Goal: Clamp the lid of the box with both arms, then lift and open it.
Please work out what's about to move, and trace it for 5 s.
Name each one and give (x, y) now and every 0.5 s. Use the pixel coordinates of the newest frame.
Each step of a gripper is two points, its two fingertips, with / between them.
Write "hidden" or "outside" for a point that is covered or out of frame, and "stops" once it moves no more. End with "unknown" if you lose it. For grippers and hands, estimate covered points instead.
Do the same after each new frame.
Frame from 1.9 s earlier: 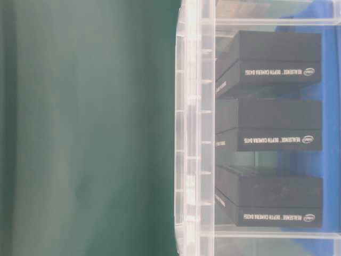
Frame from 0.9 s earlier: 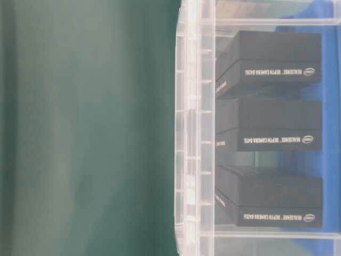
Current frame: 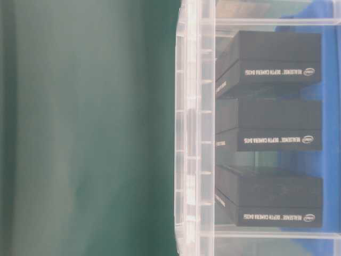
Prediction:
clear plastic lid: (187, 128) (187, 128) (187, 128) (187, 128) (187, 128) (187, 128) (187, 128) (186, 128) (173, 129) (153, 129) (138, 129)
right gripper: outside outside outside outside outside outside outside (186, 1)/(182, 1) (173, 3)/(169, 3) (152, 2)/(148, 2) outside

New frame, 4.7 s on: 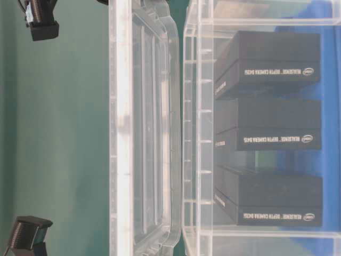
clear plastic lid: (144, 129) (133, 128) (124, 128) (128, 127) (131, 127) (141, 128) (198, 130) (302, 131) hidden hidden hidden

